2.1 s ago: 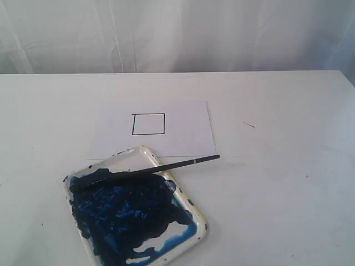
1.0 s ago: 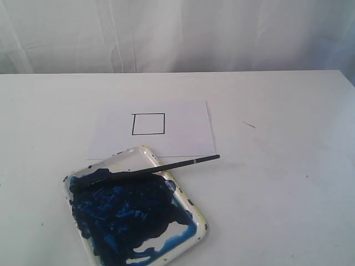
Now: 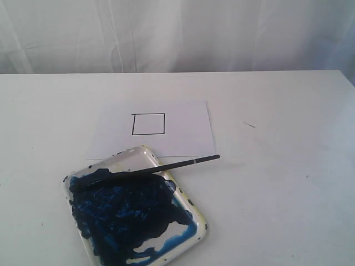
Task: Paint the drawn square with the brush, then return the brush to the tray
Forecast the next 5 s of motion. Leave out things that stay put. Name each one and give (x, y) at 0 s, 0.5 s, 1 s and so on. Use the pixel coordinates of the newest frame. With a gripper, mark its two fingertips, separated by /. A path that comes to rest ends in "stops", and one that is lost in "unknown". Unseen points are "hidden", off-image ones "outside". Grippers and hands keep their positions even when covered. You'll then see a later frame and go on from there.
robot's left gripper: outside outside (38, 80)/(50, 82) (68, 103)/(86, 107) (71, 111)/(89, 116) (71, 110)/(89, 114) (71, 110)/(89, 114) (72, 110)/(89, 114) (73, 116)/(89, 120) (77, 114)/(93, 121) (70, 103)/(86, 112)
robot's right gripper: outside outside outside outside outside outside (323, 54)/(347, 49) (248, 82)/(268, 71) (209, 119)/(224, 104) (201, 132)/(212, 113) (199, 150)/(209, 132)

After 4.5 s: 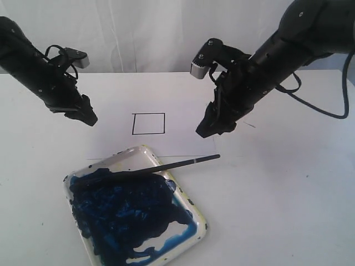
black paintbrush: (147, 171) (147, 171) (147, 171) (147, 171) (147, 171) (147, 171) (147, 171) (147, 171) (148, 172) (150, 170) (156, 167)
robot's left gripper: (77, 114)/(93, 121) (70, 103)/(86, 112) (69, 108)/(84, 120) (69, 107)/(84, 120) (69, 108)/(84, 120) (69, 107)/(85, 119) stops
robot's right gripper: (201, 132)/(212, 113) (199, 150)/(209, 132) (190, 155)/(200, 135) (188, 164)/(195, 143) (190, 171)/(193, 148) (182, 171)/(182, 149) (181, 177)/(181, 156) (181, 177)/(181, 162) (181, 177)/(181, 164) (181, 173)/(181, 168) (191, 172)/(190, 167)

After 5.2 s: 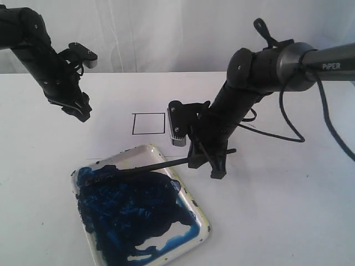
black paintbrush: (161, 166) (179, 152) (193, 139) (204, 120) (209, 95) (209, 91) (207, 99) (199, 106) (197, 116) (196, 121) (194, 123)
robot's left gripper: (70, 105)/(85, 117) (70, 102)/(86, 115) (71, 100)/(87, 112) (73, 101)/(87, 110) (74, 95)/(92, 107) (86, 97)/(101, 113) (100, 102)/(108, 121) (104, 112)/(109, 132) stops
robot's right gripper: (193, 165)/(192, 160) (209, 155)/(209, 149) (215, 146)/(215, 140) (236, 127)/(237, 123) (230, 108)/(233, 105) (227, 102)/(230, 100) (224, 109)/(227, 107) (220, 115)/(222, 112) (216, 125)/(218, 122) (213, 130)/(215, 127) (211, 127)/(214, 124)

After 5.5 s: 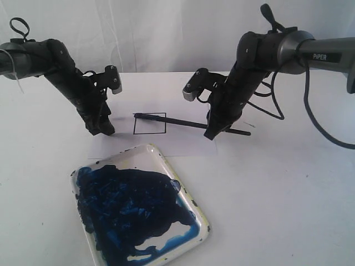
black paintbrush: (191, 124) (198, 125) (204, 121) (212, 123) (220, 121) (222, 119) (210, 112) (203, 116) (197, 124) (196, 129) (196, 130)
robot's right gripper: (211, 133)/(214, 129) (219, 135)/(221, 131) (223, 131)/(226, 127) (231, 134)/(233, 130) (241, 129)/(243, 125) (242, 127)/(244, 123) (234, 122)/(236, 118) (220, 128)/(222, 125) (217, 134)/(219, 130) (217, 140)/(219, 137) (219, 146)/(221, 142)

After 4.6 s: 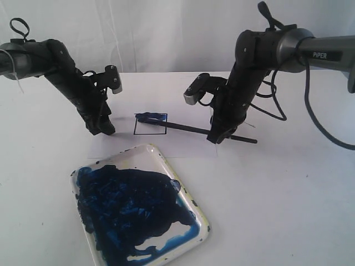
black paintbrush: (196, 130) (196, 130) (195, 131) (197, 131) (200, 132) (203, 133) (209, 134) (215, 136) (219, 133) (220, 124) (220, 119)
robot's right gripper: (217, 140)/(219, 136) (218, 144)/(220, 141) (214, 132)/(216, 128) (218, 147)/(220, 143) (225, 146)/(226, 142) (225, 141)/(226, 137) (226, 145)/(227, 141) (238, 146)/(239, 142) (248, 141)/(249, 137) (254, 140)/(255, 135) (247, 127)/(248, 123)

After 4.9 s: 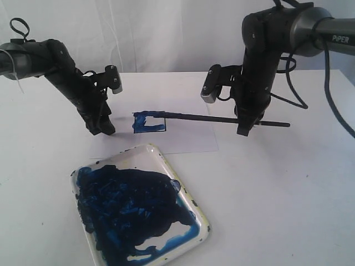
black paintbrush: (220, 119) (220, 121) (218, 122) (213, 123) (209, 123) (202, 125) (207, 124) (212, 118) (209, 118) (211, 123) (216, 125)
robot's right gripper: (247, 127)/(248, 123) (249, 141)/(250, 137) (241, 121)/(243, 117) (227, 127)/(230, 123) (233, 133)/(235, 129) (225, 127)/(227, 123) (229, 132)/(230, 128) (242, 126)/(244, 122) (232, 118)/(233, 114) (229, 140)/(230, 136) (241, 132)/(242, 128)

